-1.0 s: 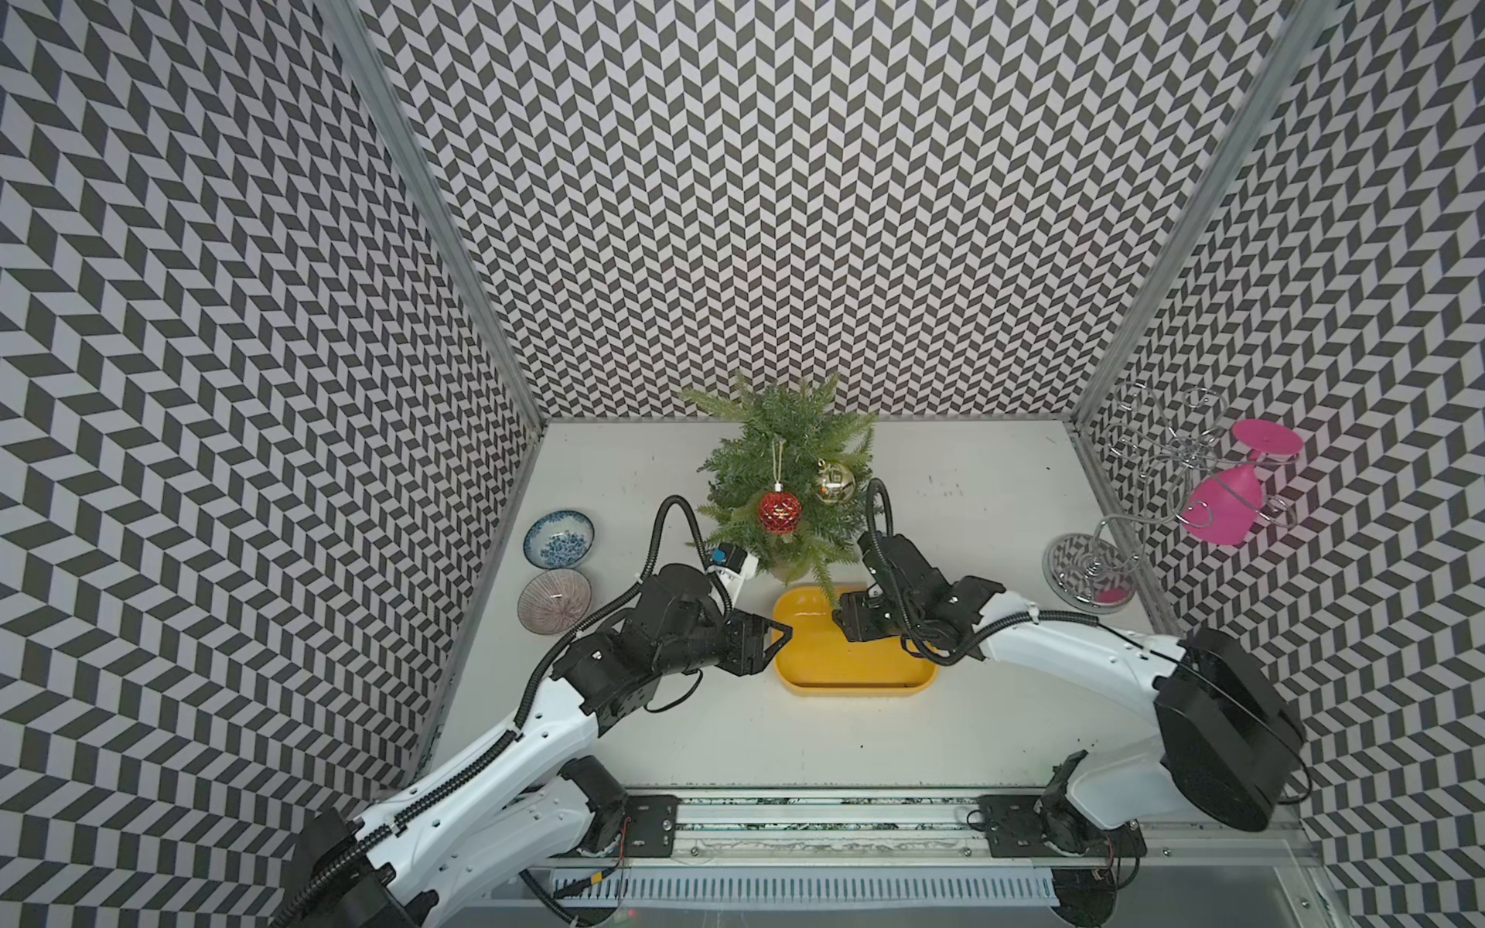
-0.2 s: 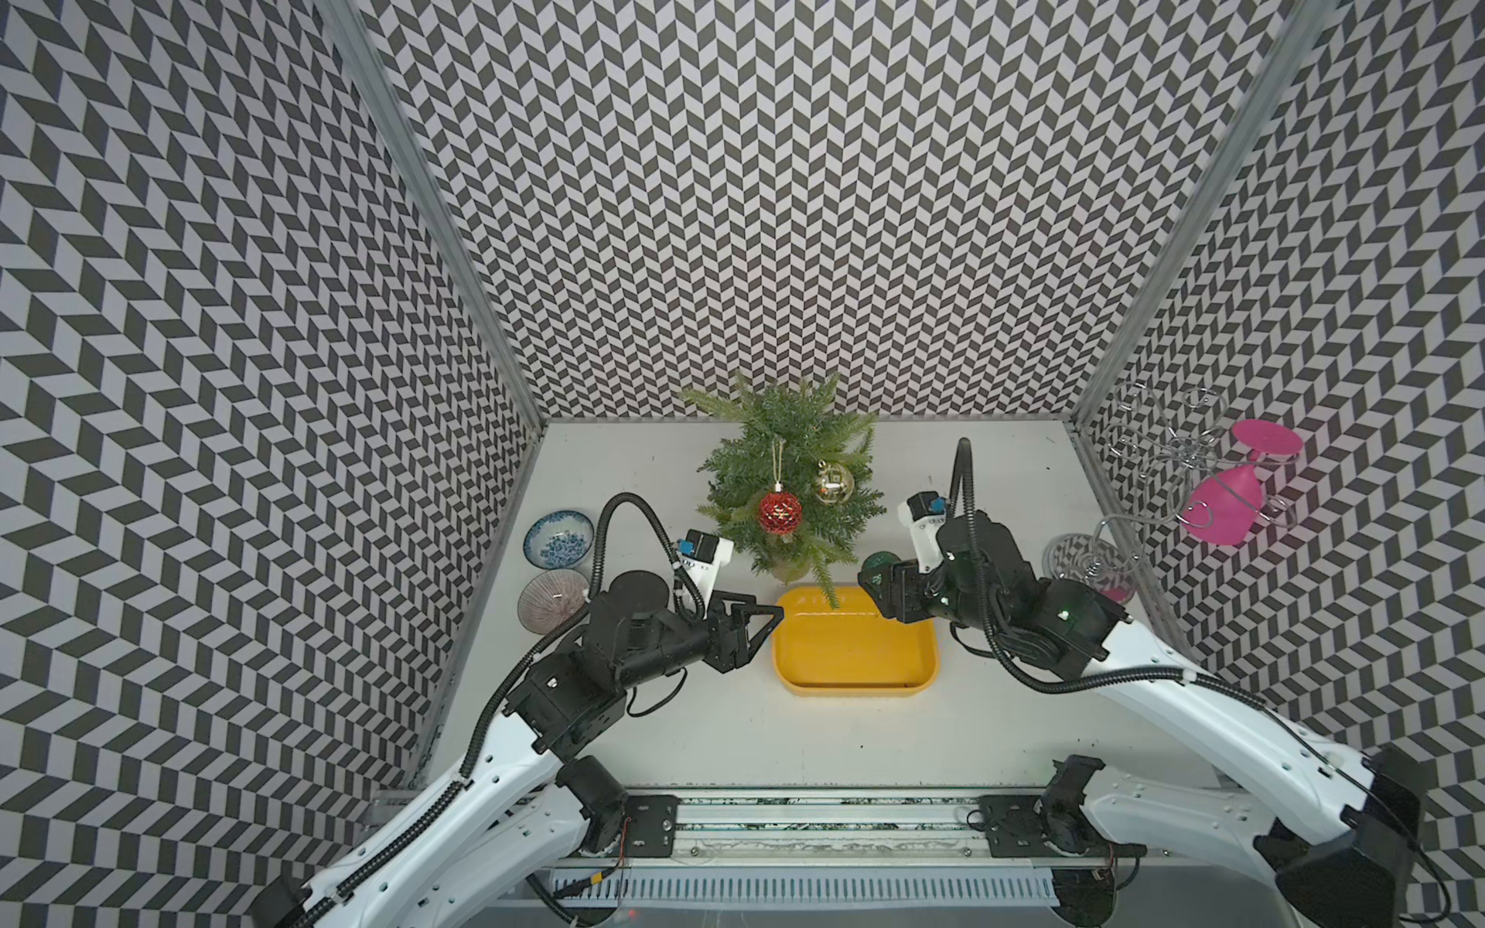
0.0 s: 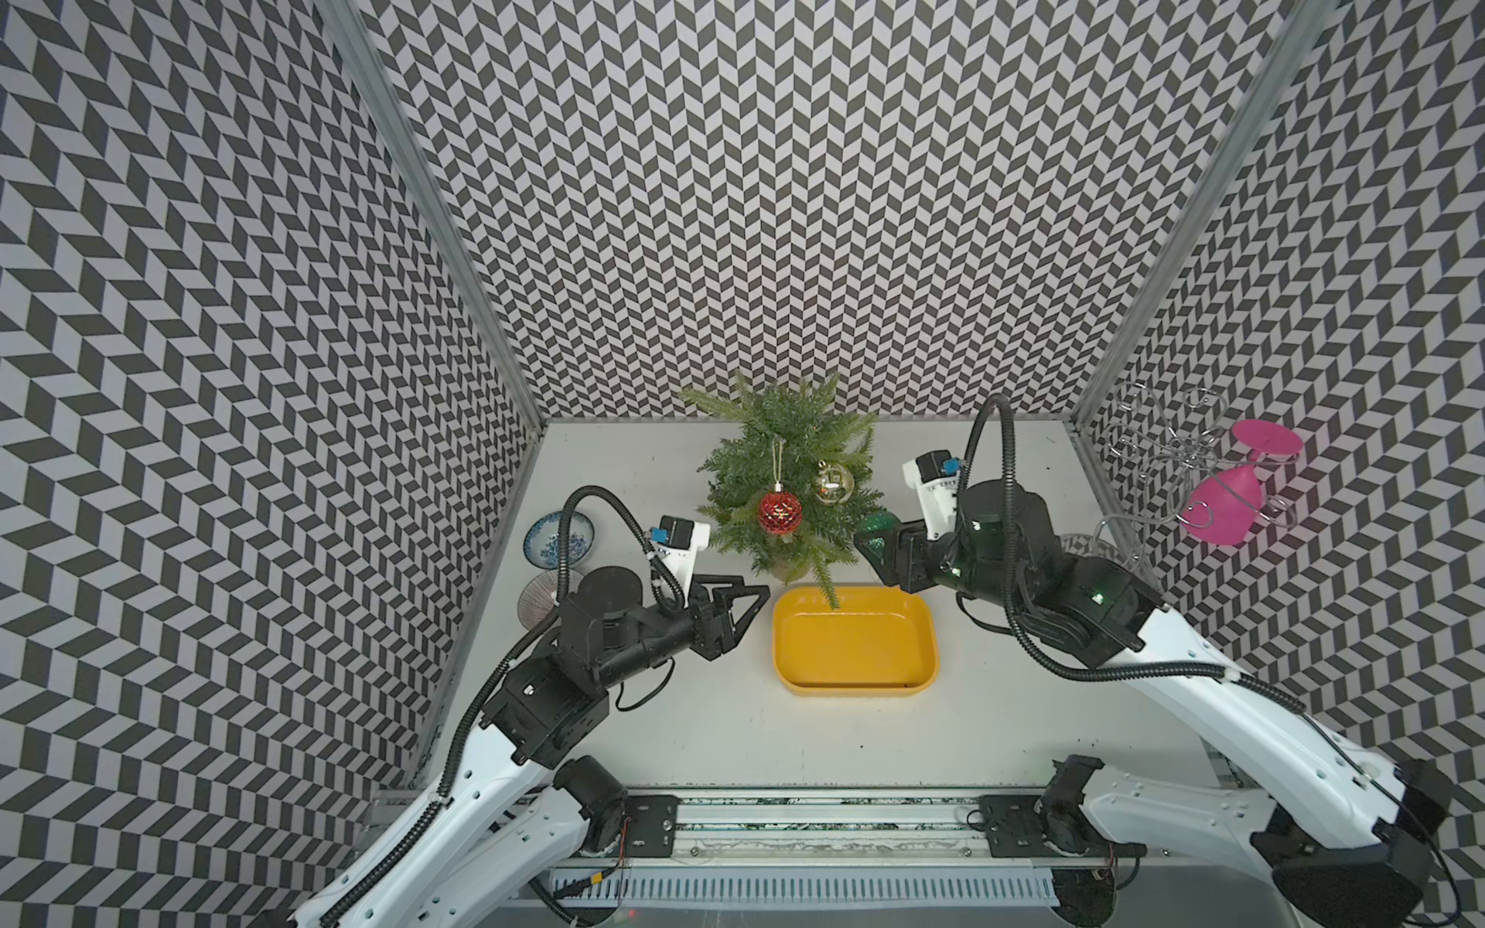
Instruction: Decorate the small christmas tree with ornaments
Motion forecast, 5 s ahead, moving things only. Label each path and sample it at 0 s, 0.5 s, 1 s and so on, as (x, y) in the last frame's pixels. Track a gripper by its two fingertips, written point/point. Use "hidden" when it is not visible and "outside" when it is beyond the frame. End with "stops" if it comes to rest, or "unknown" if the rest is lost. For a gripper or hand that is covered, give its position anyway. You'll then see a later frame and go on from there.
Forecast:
green ball ornament: (877, 531) (880, 482) (887, 435) (896, 398) (890, 385) (886, 377) (884, 374) (885, 374) (890, 396) (899, 415) (897, 448)
robot's left gripper: (742, 579)/(767, 589) (728, 532)/(750, 538) (744, 498)/(766, 505) (757, 470)/(780, 478) (763, 473)/(786, 480) (775, 464)/(798, 471) (787, 455)/(810, 464) (787, 456)/(810, 464) (788, 460)/(811, 468) stops
robot's right gripper: (855, 540)/(887, 532) (849, 490)/(883, 480) (861, 435)/(896, 428) (876, 399)/(910, 396) (865, 386)/(897, 383) (868, 375)/(898, 373) (858, 375)/(888, 375) (866, 371)/(895, 373) (869, 399)/(897, 403) (886, 408)/(911, 414) (887, 431)/(908, 440)

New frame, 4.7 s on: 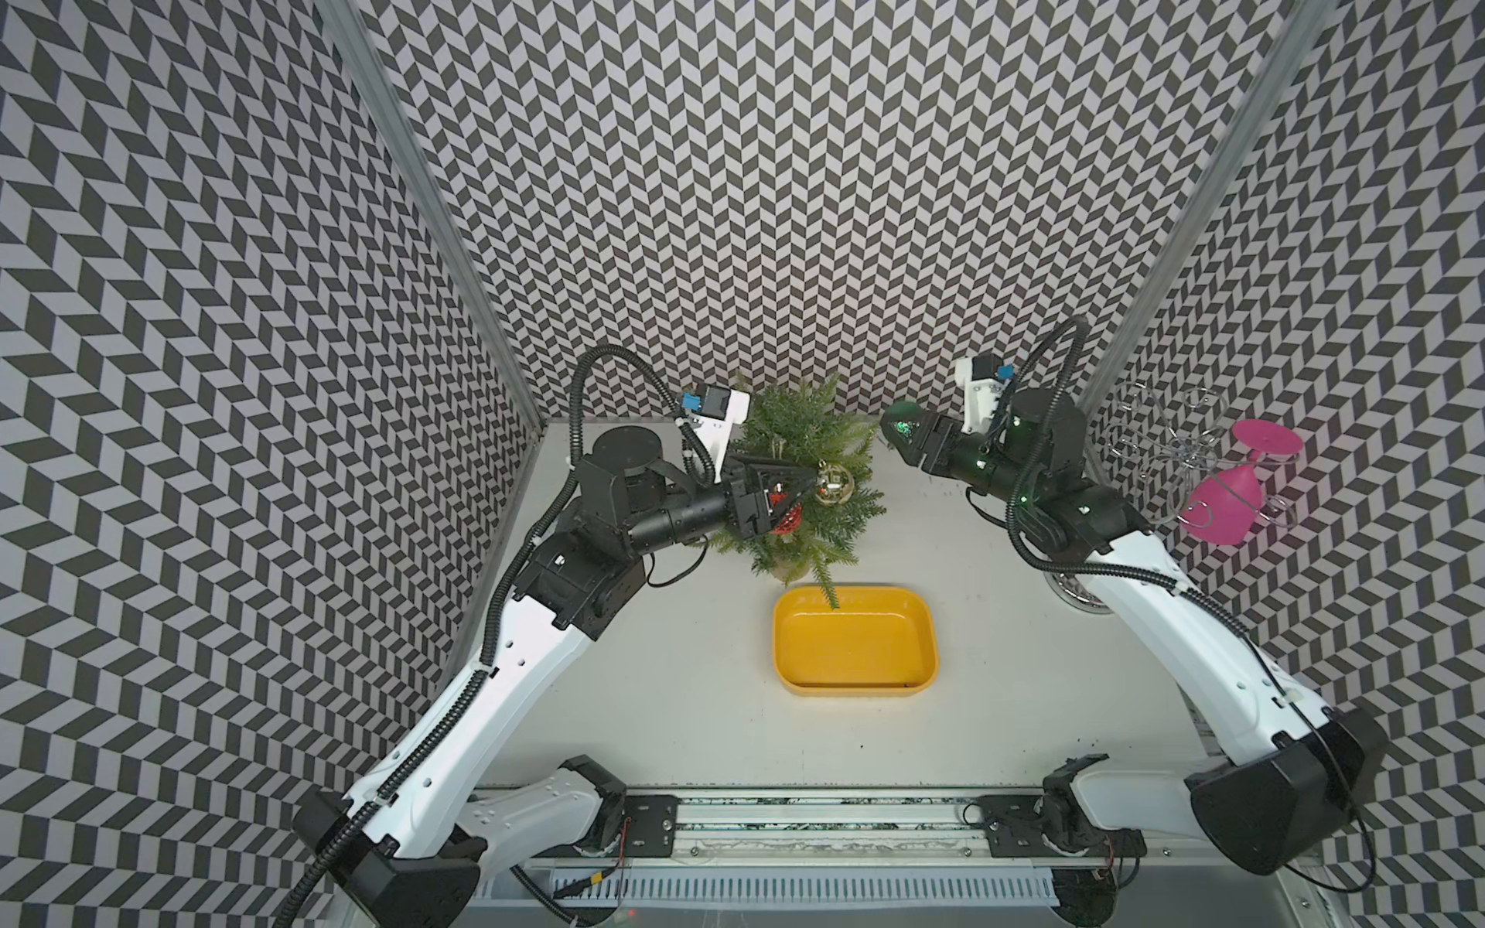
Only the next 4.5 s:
green ball ornament: (903, 422) (893, 465) (882, 484) stops
robot's left gripper: (792, 466)/(815, 475) (792, 467)/(815, 477) (787, 465)/(810, 476) (775, 486)/(798, 497) (749, 530)/(775, 539) (674, 559)/(722, 558) (606, 549)/(664, 529) (563, 548)/(621, 529) (582, 545)/(639, 534) (592, 535)/(650, 529)
robot's right gripper: (885, 419)/(909, 426) (885, 435)/(903, 445) (886, 454)/(903, 465) (895, 473)/(914, 481) (897, 524)/(922, 524) (919, 536)/(966, 540) (968, 501)/(1029, 519) (1011, 533)/(1072, 557) (999, 537)/(1061, 553) (992, 527)/(1053, 538)

